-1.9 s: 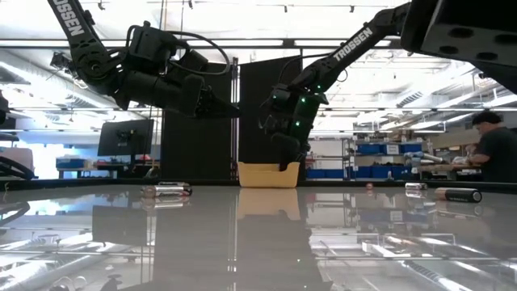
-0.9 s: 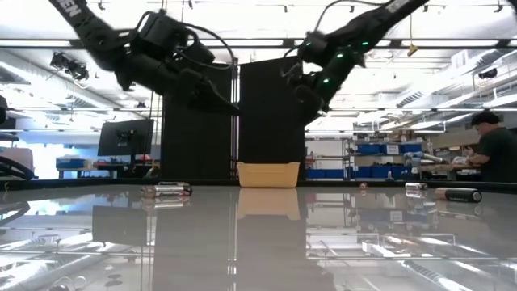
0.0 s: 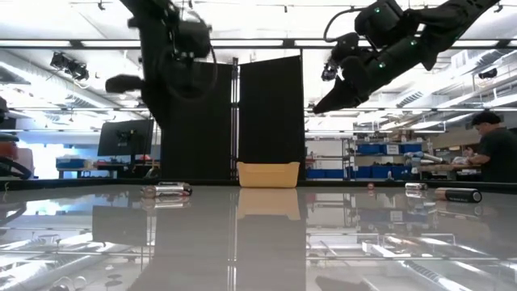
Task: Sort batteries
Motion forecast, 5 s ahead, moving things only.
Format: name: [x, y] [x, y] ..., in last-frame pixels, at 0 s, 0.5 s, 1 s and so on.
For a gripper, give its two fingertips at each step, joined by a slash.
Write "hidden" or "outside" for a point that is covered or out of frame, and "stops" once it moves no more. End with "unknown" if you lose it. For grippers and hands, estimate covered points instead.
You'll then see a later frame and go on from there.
robot's left gripper: [165, 134]/[164, 134] [167, 164]/[166, 164] [170, 175]/[160, 176] [167, 186]/[156, 186] [168, 188]/[162, 189] [171, 185]/[168, 186] [167, 157]/[167, 157] [166, 147]/[166, 147] [162, 164]/[159, 164] [166, 179]/[158, 180] [165, 191]/[158, 192]

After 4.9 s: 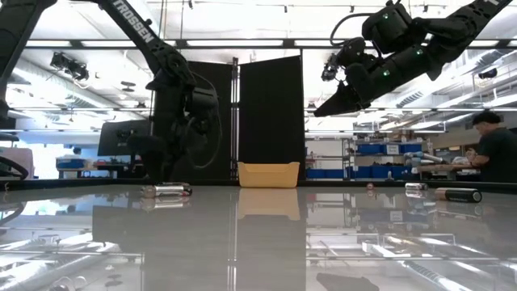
silver and black battery: [169, 185] [169, 185] [169, 177] [150, 130] [112, 85] hidden hidden hidden hidden hidden hidden
robot's left gripper: [166, 189]/[158, 190] [164, 193]/[161, 194] [166, 180]/[164, 181] [159, 142]/[158, 141] [103, 94]/[101, 92] outside outside outside outside outside [133, 124]/[133, 124]

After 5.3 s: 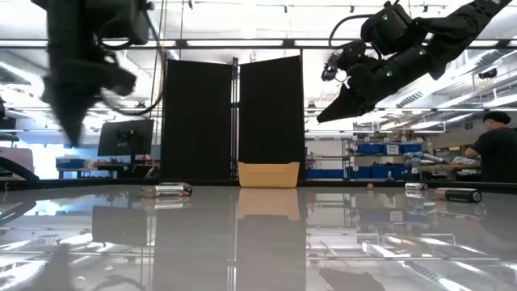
robot's left gripper: [78, 150]/[78, 150] outside outside [16, 173]/[17, 173] [166, 162]/[166, 162] [256, 148]/[256, 148] [259, 141]/[259, 141] [257, 142]/[257, 142] stops
robot's right gripper: [318, 119]/[318, 119] [318, 118]/[318, 118] [318, 118]/[318, 118] [318, 118]/[318, 118] [334, 122]/[334, 123] [363, 124]/[364, 125] [390, 131]/[398, 135] [359, 127]/[370, 130] [355, 160]/[368, 162] [363, 177]/[378, 178] [364, 178]/[378, 179]

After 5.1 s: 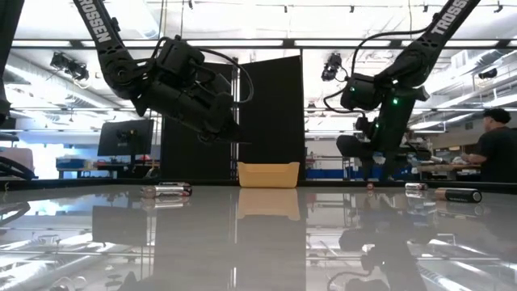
red battery: [370, 186] [380, 186] [374, 174] [379, 126] hidden hidden hidden hidden hidden hidden hidden
robot's right gripper: [365, 180]/[380, 181] [375, 188]/[386, 189] [371, 185]/[375, 185] [367, 128]/[371, 130] outside outside outside outside outside [459, 156]/[472, 156] [463, 181]/[476, 181]

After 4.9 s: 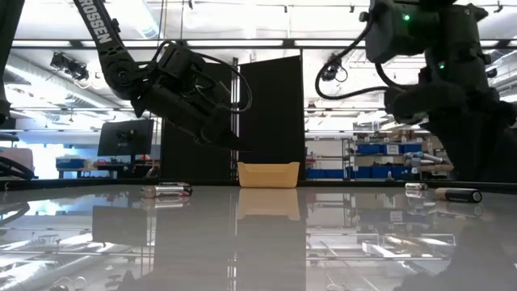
black battery with metallic end: [455, 192] [454, 189] [454, 186] [410, 155] [320, 92] [309, 65] [307, 56] [308, 54] [306, 53] [245, 57] [120, 68]
robot's left gripper: [249, 150]/[249, 150] [248, 150]/[249, 150] [248, 150]/[249, 150] [260, 131]/[260, 131] [268, 76]/[268, 74] [290, 50]/[289, 39] [306, 56]/[306, 46] [320, 52]/[320, 43] [320, 47]/[320, 44] [288, 46]/[287, 43] [147, 86]/[145, 81]
robot's right gripper: [469, 178]/[482, 177] [470, 191]/[482, 191] [479, 203]/[484, 202] [420, 159]/[423, 159] [319, 98]/[320, 100] [308, 77]/[309, 78] [305, 66]/[306, 68] [305, 66]/[306, 67] [305, 66]/[306, 67] [307, 81]/[312, 84] [312, 93]/[312, 94]

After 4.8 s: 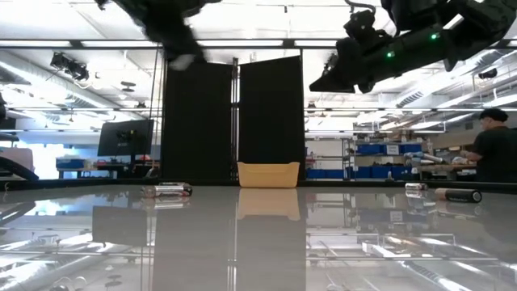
black battery with metallic end: [185, 61] [87, 71] hidden hidden hidden hidden hidden hidden hidden hidden hidden
robot's left gripper: [207, 66]/[206, 62] [43, 94]/[39, 88] outside outside outside outside outside [30, 112]/[30, 112] [136, 135]/[135, 135] [178, 166]/[176, 166] [206, 174]/[195, 178]
robot's right gripper: [311, 89]/[311, 89] [311, 103]/[312, 103] [311, 117]/[311, 117] [311, 115]/[311, 115] [311, 115]/[311, 115] [311, 115]/[311, 115] [311, 115]/[311, 115] [306, 112]/[306, 112] [307, 113]/[307, 113] [308, 116]/[308, 116] [310, 121]/[310, 121]

